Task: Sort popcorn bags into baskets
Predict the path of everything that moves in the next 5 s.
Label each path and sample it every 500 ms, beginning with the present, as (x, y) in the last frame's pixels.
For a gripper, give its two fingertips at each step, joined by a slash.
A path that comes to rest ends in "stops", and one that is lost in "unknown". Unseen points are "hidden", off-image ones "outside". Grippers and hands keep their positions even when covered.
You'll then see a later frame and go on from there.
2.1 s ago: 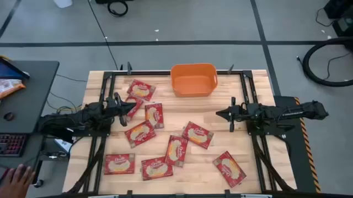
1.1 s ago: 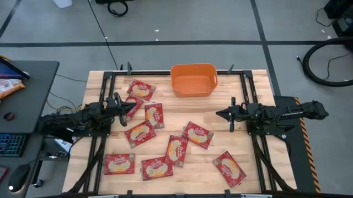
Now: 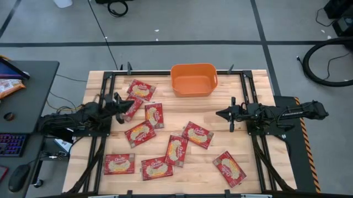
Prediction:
robot's left gripper: (135, 101)/(135, 101) (125, 94)/(125, 94) (126, 92)/(126, 92) (140, 100)/(141, 101) (143, 123)/(144, 126) (141, 126)/(143, 130) (139, 130)/(141, 134) (142, 134)/(144, 140) (146, 134)/(148, 143) (148, 135)/(151, 142) (144, 135)/(147, 142)
robot's right gripper: (216, 113)/(216, 112) (216, 111)/(216, 110) (225, 91)/(225, 91) (233, 85)/(232, 84) (229, 83)/(229, 83) (220, 85)/(220, 85) (212, 87)/(212, 86) (211, 84)/(211, 83) (207, 85)/(207, 84) (207, 88)/(207, 87) (205, 90)/(205, 89)

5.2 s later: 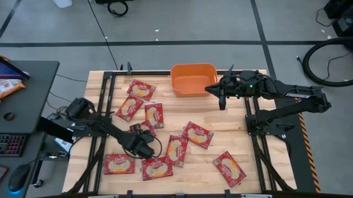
red popcorn bag: (140, 134) (140, 135) (156, 138) (178, 104) (191, 75) (191, 79) (192, 84) stops
robot's left gripper: (143, 135)/(145, 142) (143, 139)/(144, 142) (155, 143)/(155, 143) (178, 108)/(178, 108) (191, 78)/(191, 78) (188, 85)/(189, 86) (188, 87)/(189, 90) (167, 115)/(170, 117) (160, 111)/(168, 114) (157, 113)/(164, 116) (156, 117)/(159, 119)
robot's right gripper: (205, 89)/(205, 88) (205, 89)/(205, 88) (205, 85)/(205, 84) (205, 85)/(206, 84) (208, 80)/(208, 80) (208, 79)/(208, 78) (208, 80)/(208, 79) (208, 82)/(208, 81) (206, 84)/(207, 83) stops

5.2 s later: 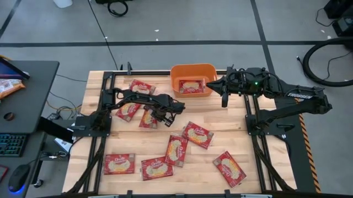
red popcorn bag: (150, 116) (157, 112) (180, 94) (197, 80) (194, 84) (189, 84) stops
red popcorn bag: (130, 108) (130, 108) (130, 108) (130, 108) (130, 108) (130, 108) (130, 108) (130, 108) (129, 108) (131, 109) (155, 105)
robot's left gripper: (156, 119)/(156, 119) (164, 120)/(165, 120) (195, 97)/(195, 98) (191, 83)/(191, 85) (191, 93)/(192, 100) (162, 115)/(163, 122) (140, 114)/(144, 118) (133, 108)/(138, 112) (132, 111)/(136, 115) (131, 114)/(131, 115) (153, 111)/(153, 111)
robot's right gripper: (206, 85)/(206, 84) (206, 84)/(207, 83) (208, 83)/(208, 82) (210, 81)/(210, 80) stops

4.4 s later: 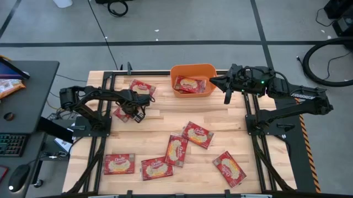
red popcorn bag: (126, 109) (150, 106) (173, 92) (189, 78) (190, 76) (189, 83) stops
robot's left gripper: (130, 113)/(132, 115) (146, 112)/(146, 112) (172, 101)/(172, 101) (186, 87)/(186, 87) (185, 80)/(186, 81) (184, 79)/(186, 81) (170, 83)/(171, 85) (142, 94)/(143, 99) (138, 96)/(138, 103) (138, 93)/(138, 99) (139, 90)/(139, 96)

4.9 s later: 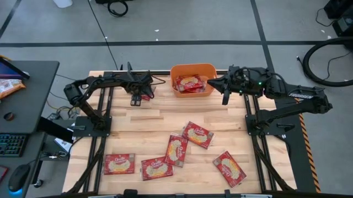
red popcorn bag: (141, 91) (140, 91) (140, 92) (138, 93) (150, 94) (170, 95) (179, 91) (185, 86) (191, 81) stops
robot's left gripper: (140, 90)/(139, 97) (139, 91)/(138, 97) (139, 92)/(138, 98) (135, 98)/(135, 98) (142, 105)/(142, 105) (165, 101)/(165, 101) (184, 81)/(184, 81) (186, 76)/(186, 76) (185, 74)/(186, 75) (189, 100)/(190, 101) (169, 134)/(169, 135)
robot's right gripper: (207, 82)/(207, 81) (207, 82)/(207, 81) (207, 82)/(207, 81) (207, 81)/(207, 80) (207, 81)/(208, 80) (207, 81)/(208, 80) (207, 81)/(208, 80) (207, 82)/(207, 81) (207, 88)/(207, 88) (208, 90)/(208, 89) (208, 91)/(208, 91)

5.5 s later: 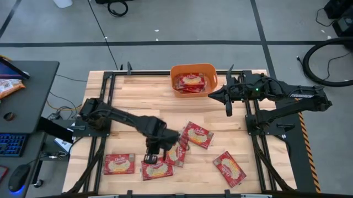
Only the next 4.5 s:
robot's left gripper: (154, 154)/(153, 155) (129, 158)/(129, 159) (119, 155)/(119, 161) (116, 153)/(116, 158) (120, 152)/(119, 157) (120, 153)/(119, 158) (119, 155)/(119, 161) (119, 157)/(119, 159) (120, 160)/(120, 160) (124, 149)/(124, 149)
robot's right gripper: (208, 95)/(208, 95) (209, 95)/(209, 94) (209, 94)/(209, 94) (209, 94)/(209, 94) (209, 92)/(209, 91) (209, 92)/(209, 91) (209, 92)/(209, 91) (209, 92)/(209, 91) (209, 91)/(209, 90) (209, 88)/(209, 88)

